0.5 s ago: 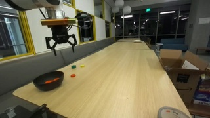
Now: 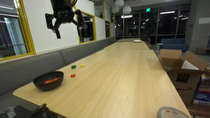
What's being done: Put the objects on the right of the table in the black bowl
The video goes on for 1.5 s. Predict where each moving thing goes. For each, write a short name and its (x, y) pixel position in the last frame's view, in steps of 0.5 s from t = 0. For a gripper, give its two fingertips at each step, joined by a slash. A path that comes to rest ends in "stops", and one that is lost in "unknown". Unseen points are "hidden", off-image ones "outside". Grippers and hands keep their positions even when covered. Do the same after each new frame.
gripper: (80, 36)/(61, 39) (78, 16)/(57, 21) (63, 11)/(41, 17) (58, 14)/(35, 18)

